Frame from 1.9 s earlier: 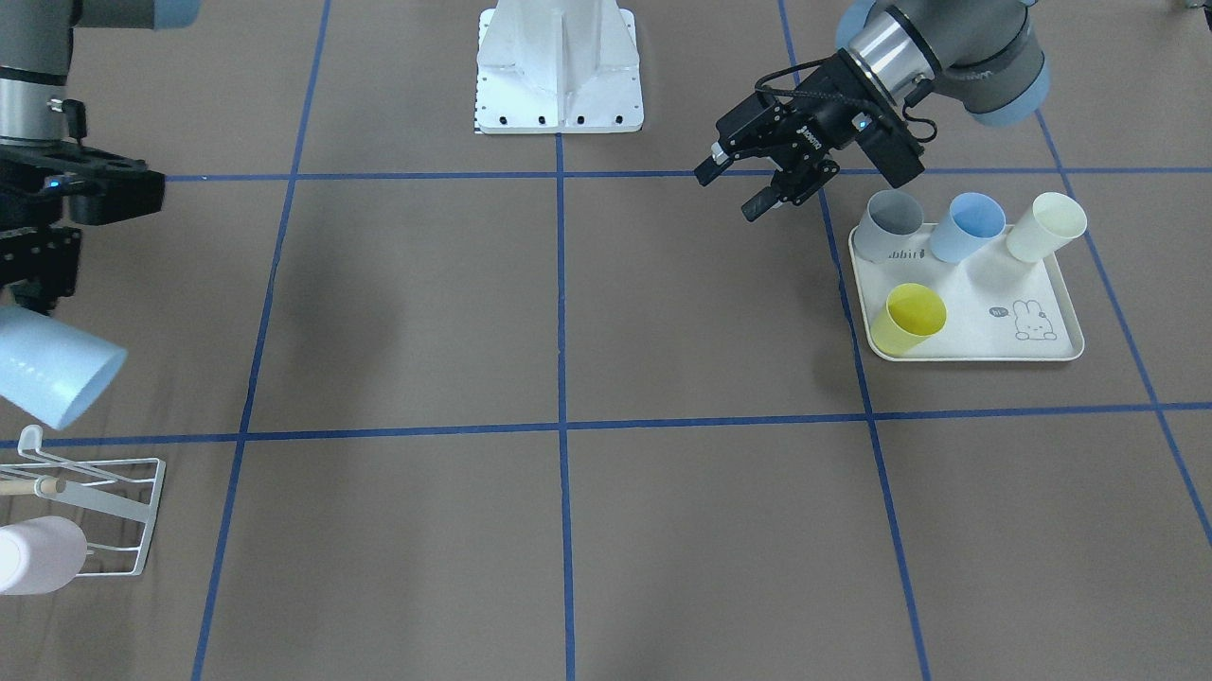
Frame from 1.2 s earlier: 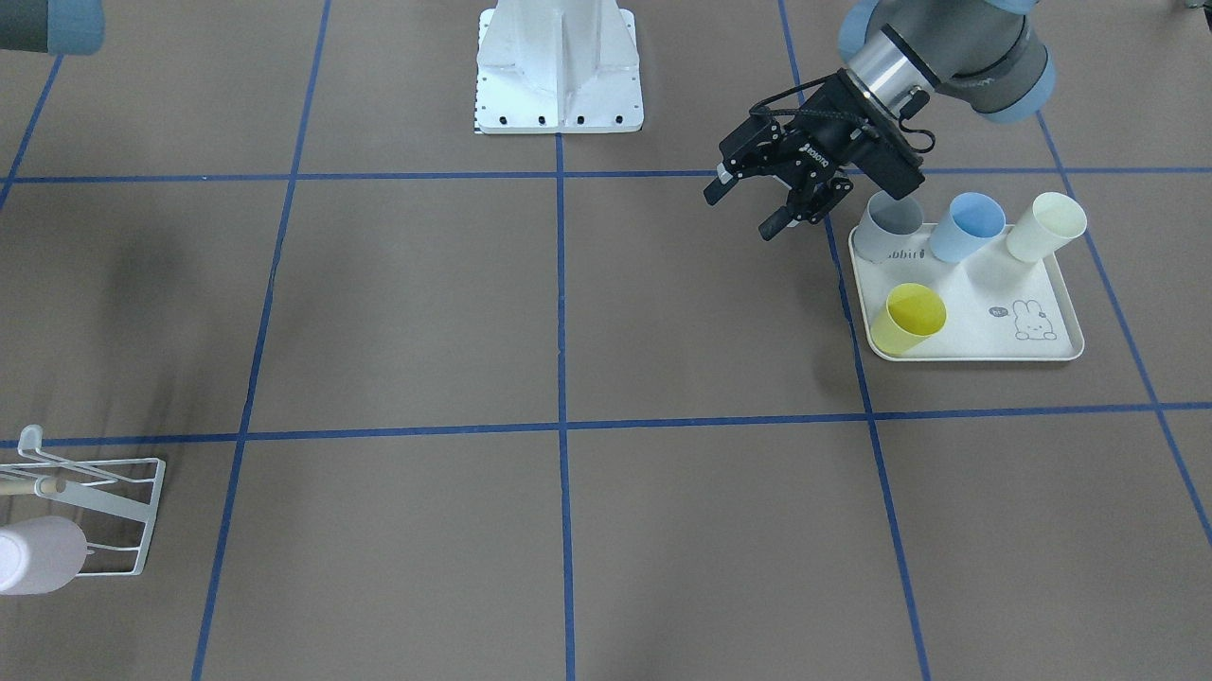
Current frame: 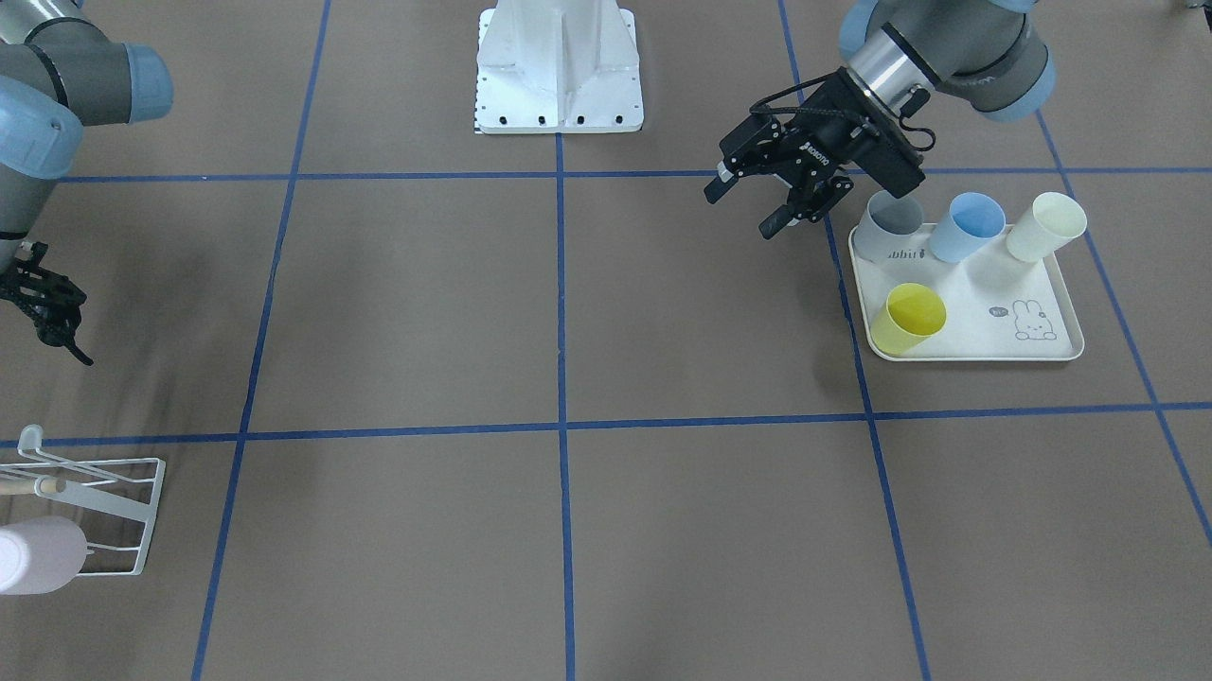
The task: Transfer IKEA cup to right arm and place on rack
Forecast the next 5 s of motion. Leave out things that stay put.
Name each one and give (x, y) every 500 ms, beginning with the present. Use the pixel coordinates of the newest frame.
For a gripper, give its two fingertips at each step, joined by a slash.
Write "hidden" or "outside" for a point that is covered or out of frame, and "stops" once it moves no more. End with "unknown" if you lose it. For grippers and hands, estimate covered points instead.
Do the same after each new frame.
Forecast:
robot's left gripper: (761, 232)/(711, 198) (762, 232)/(711, 198) (761, 232)/(711, 198) (761, 231)/(711, 197) (769, 231)/(719, 196) (881, 243)/(822, 207) (1015, 256)/(943, 225) (1054, 239)/(985, 210) (1072, 244)/(1007, 218) (1052, 250)/(989, 225) (1029, 250)/(969, 225)
robot's right gripper: outside outside outside outside outside (73, 389)/(9, 432) (257, 342)/(172, 374) (372, 297)/(291, 332) (391, 287)/(314, 323) (397, 283)/(321, 320) (402, 281)/(328, 318)

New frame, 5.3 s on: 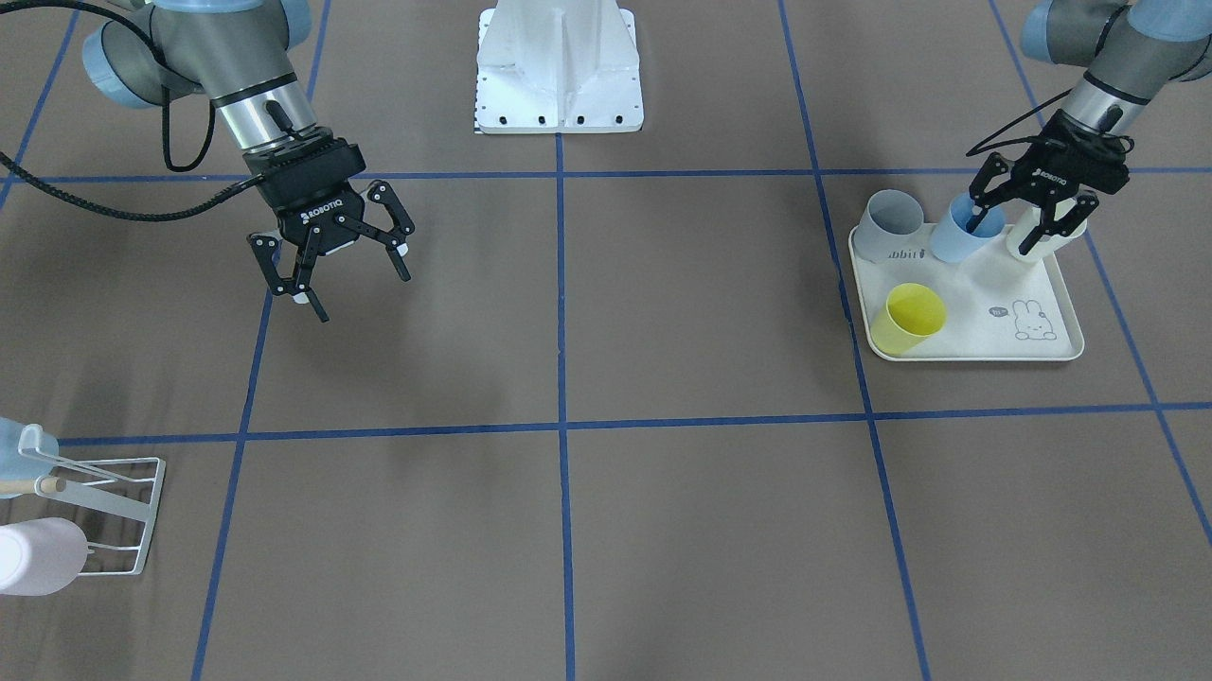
light blue cup: (966, 227) (965, 226) (964, 225) (972, 207) (940, 177) (744, 106) (650, 104) (592, 128) (554, 142) (549, 144) (543, 145)
robot's left gripper: (1022, 252)/(968, 229) (991, 248)/(978, 242) (989, 238)/(988, 237) (1061, 233)/(1059, 232) (992, 196)/(990, 195) (789, 132)/(788, 130) (622, 98)/(621, 97) (594, 144)/(593, 143) (591, 165)/(590, 164) (584, 167)/(582, 166) (576, 161)/(575, 160)
robot's right gripper: (402, 281)/(329, 318) (402, 282)/(329, 319) (403, 283)/(329, 320) (410, 284)/(337, 322) (444, 279)/(373, 320) (482, 247)/(423, 296) (517, 200)/(469, 249) (530, 170)/(485, 218) (536, 157)/(494, 204) stops

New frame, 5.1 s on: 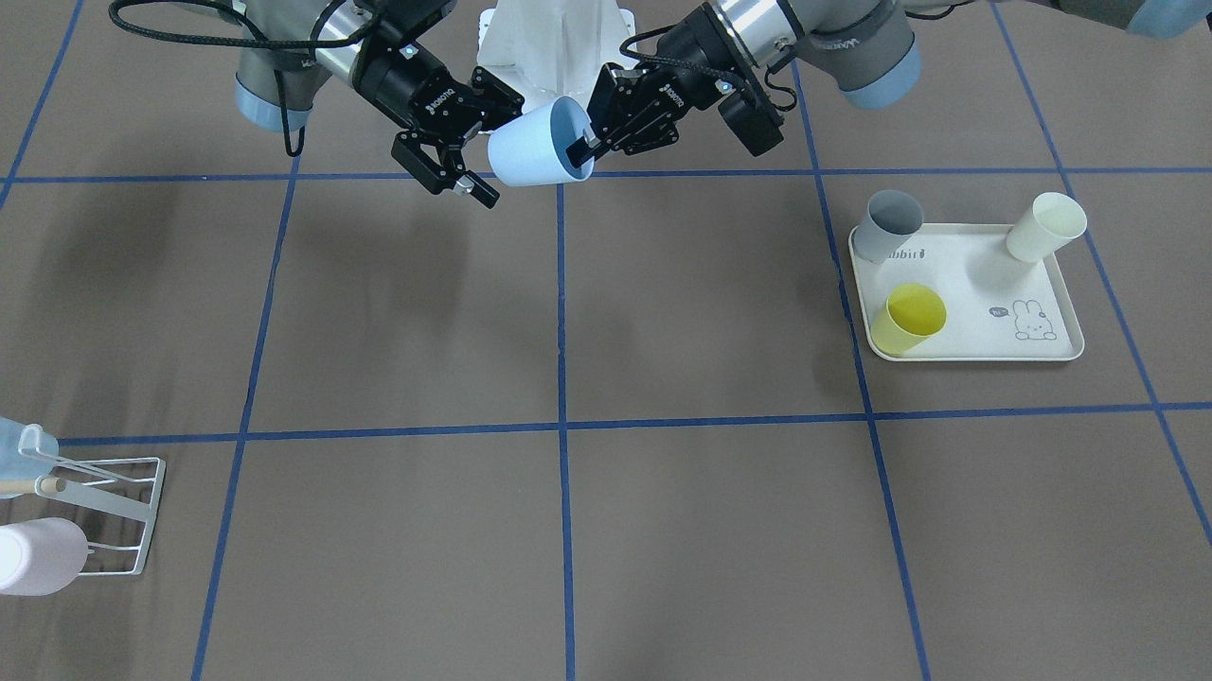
light blue cup: (542, 146) (541, 149) (540, 151) (537, 156) (506, 184) (383, 292) (259, 399) hidden hidden hidden hidden
robot's left gripper: (575, 161)/(574, 160) (572, 165)/(571, 164) (572, 168)/(571, 167) (572, 168)/(566, 164) (614, 184)/(576, 153) (676, 209)/(625, 168) stops
robot's right gripper: (540, 152)/(497, 199) (543, 149)/(500, 196) (545, 151)/(508, 193) (544, 158)/(513, 193) (530, 177)/(497, 210) (445, 288)/(403, 316) (273, 389)/(224, 414) (22, 451)/outside outside outside outside

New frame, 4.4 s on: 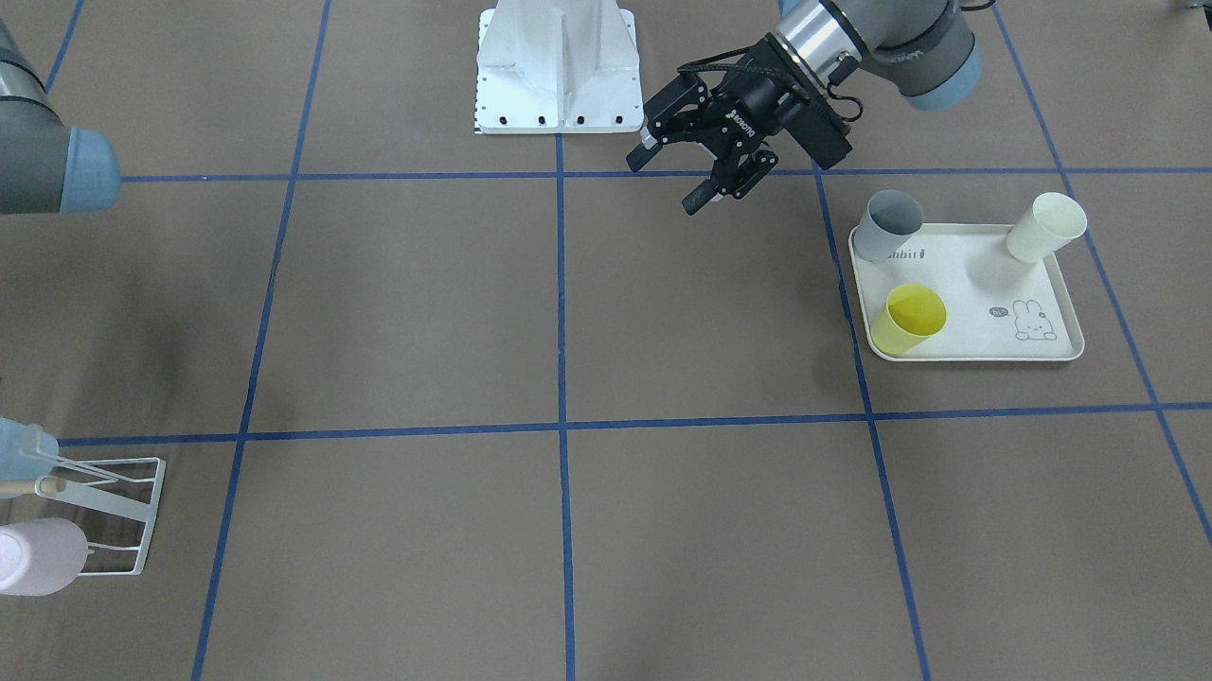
robot's left gripper: (685, 207)/(634, 166) (685, 207)/(634, 165) (685, 207)/(634, 166) (684, 207)/(633, 166) (684, 206)/(633, 165) (684, 206)/(633, 165) (684, 208)/(633, 166) (708, 199)/(657, 155) (877, 210)/(818, 164) (970, 264)/(902, 230) (987, 323)/(919, 297)
robot's right gripper: outside outside outside outside outside outside outside outside (72, 444)/outside (288, 346)/(197, 380) (412, 290)/(333, 324)

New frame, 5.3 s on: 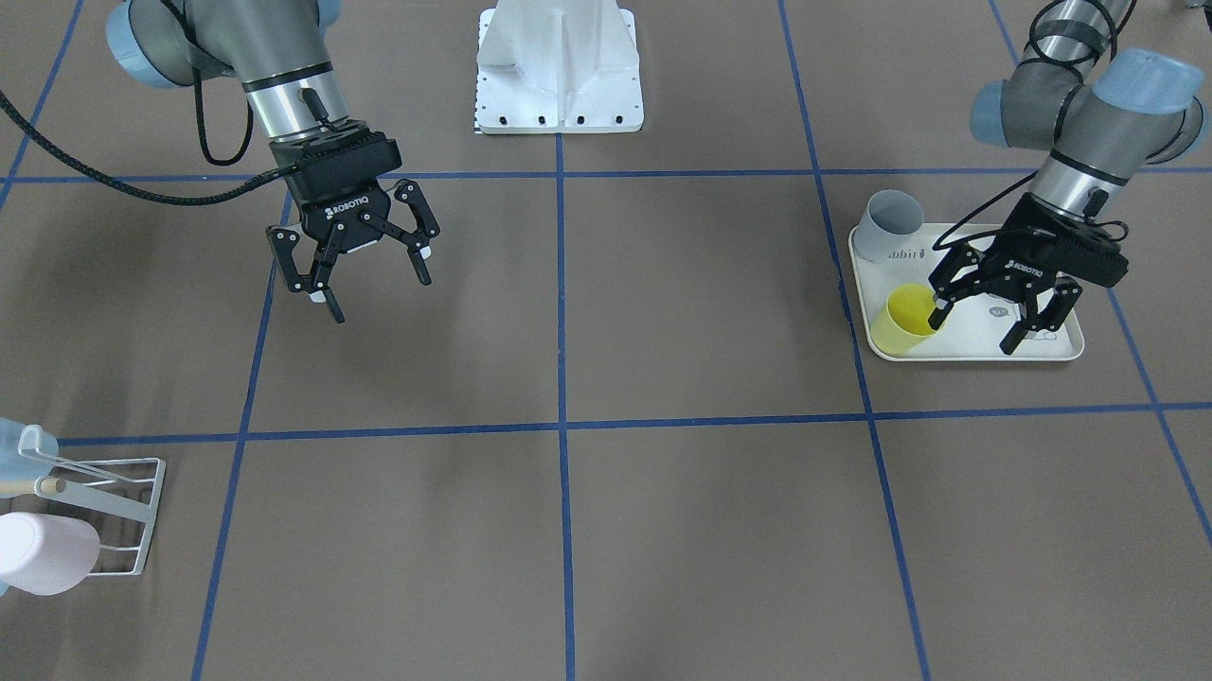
yellow cup: (909, 318) (909, 318) (908, 317) (903, 313) (913, 279) (882, 233) (759, 181) (636, 129) (591, 148) (566, 168) (558, 181)
robot's left gripper: (1000, 349)/(934, 325) (991, 353)/(927, 329) (978, 340)/(916, 316) (943, 331)/(929, 325) (947, 299)/(945, 298) (946, 249)/(944, 247) (844, 186)/(843, 185) (678, 157)/(677, 155) (624, 175)/(623, 173) (606, 187)/(605, 185) (597, 207)/(596, 206)
robot's right gripper: (422, 285)/(344, 319) (424, 283)/(347, 318) (429, 281)/(352, 317) (429, 283)/(352, 318) (430, 283)/(353, 319) (453, 286)/(380, 322) (496, 285)/(435, 327) (524, 244)/(474, 288) (546, 198)/(503, 241) (551, 185)/(508, 229) (552, 182)/(510, 225)

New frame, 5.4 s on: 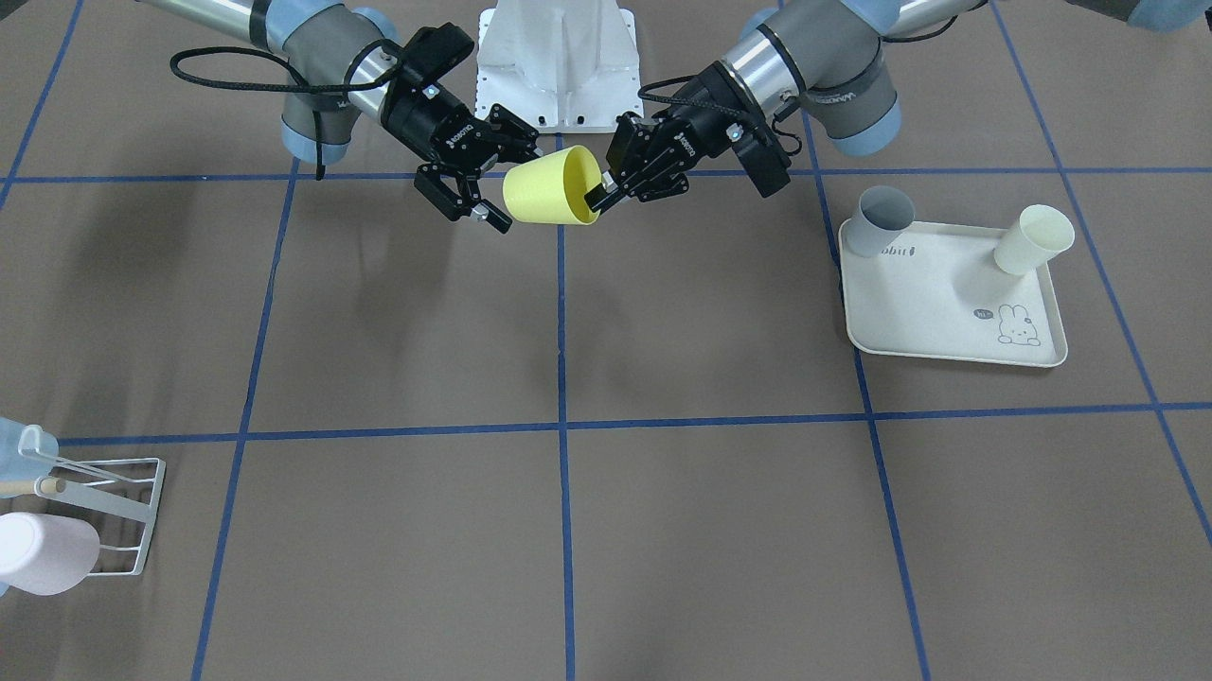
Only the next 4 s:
yellow cup: (553, 187) (549, 182) (548, 186) (547, 190) (542, 203) (537, 216) (524, 224) (444, 266) (318, 337)
robot's left gripper: (592, 206)/(591, 205) (586, 201)/(585, 200) (585, 206)/(584, 205) (585, 207)/(584, 206) (586, 207)/(583, 205) (613, 218)/(578, 182) (659, 233)/(615, 188) (719, 250)/(674, 205) (725, 253)/(680, 208)
robot's right gripper: (552, 182)/(510, 225) (552, 182)/(510, 226) (553, 182)/(510, 225) (554, 183)/(515, 223) (555, 186)/(522, 220) (548, 200)/(516, 231) (531, 215)/(496, 246) (495, 251)/(453, 281) (349, 315)/(293, 336)

